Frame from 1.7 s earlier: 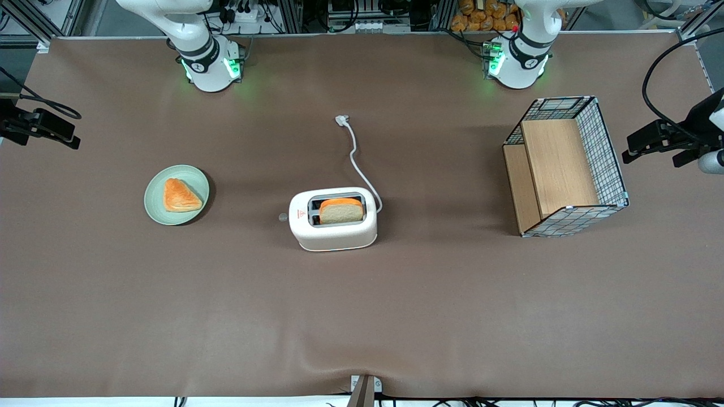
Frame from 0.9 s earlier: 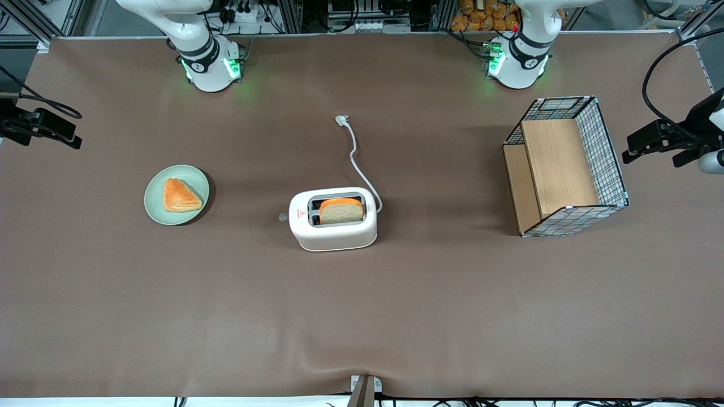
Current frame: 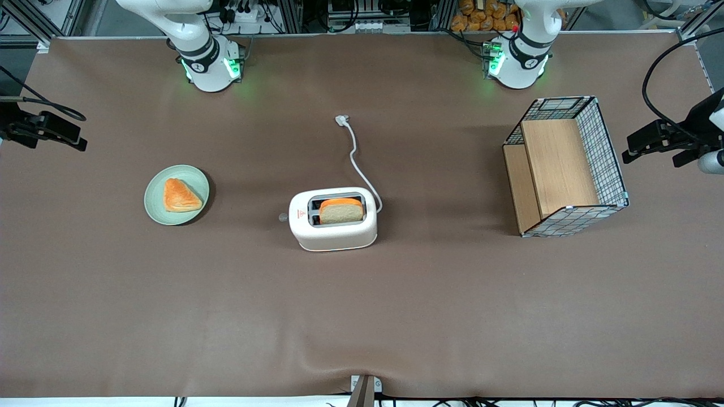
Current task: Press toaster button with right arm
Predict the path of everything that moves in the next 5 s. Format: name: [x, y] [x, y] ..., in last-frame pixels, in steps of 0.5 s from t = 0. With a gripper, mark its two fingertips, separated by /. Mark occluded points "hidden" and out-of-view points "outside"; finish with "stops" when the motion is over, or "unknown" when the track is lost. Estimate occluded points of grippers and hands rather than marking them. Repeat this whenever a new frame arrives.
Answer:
gripper: [39, 144]/[84, 147] [50, 149]/[94, 149] [97, 158]/[132, 157] [165, 177]/[176, 176] [211, 197]/[212, 197] [243, 205]/[243, 205] [257, 212]/[258, 212] [270, 216]/[270, 216] [277, 215]/[277, 215] stops

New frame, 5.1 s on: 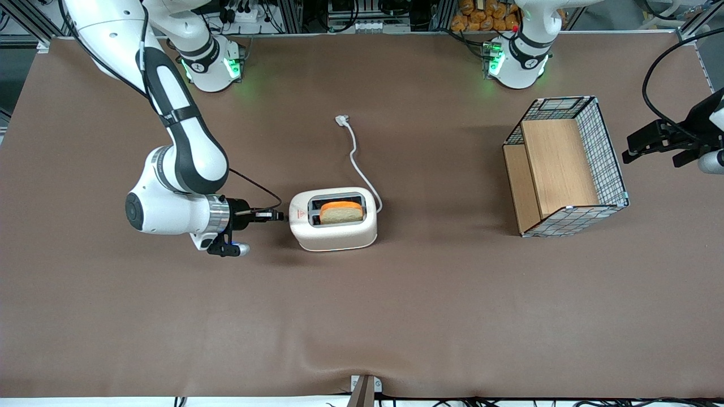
gripper: [282, 216]/[283, 216] [284, 219]/[284, 219] [286, 222]/[286, 222] [287, 223]/[287, 223] [287, 223]/[287, 223] [287, 223]/[287, 223] [287, 223]/[287, 223] [287, 222]/[287, 222] [281, 222]/[282, 222] [256, 228]/[269, 228] [201, 241]/[228, 236]

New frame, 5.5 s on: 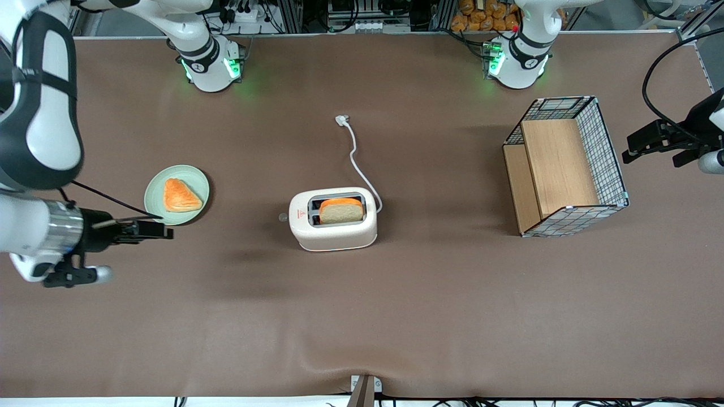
gripper: [141, 239]/[172, 235] [65, 199]/[108, 194] [40, 146]/[89, 147] [48, 136]/[97, 139] [51, 137]/[99, 140] [54, 137]/[103, 140] [45, 137]/[94, 141] [20, 134]/[67, 143] [13, 135]/[58, 142] stops

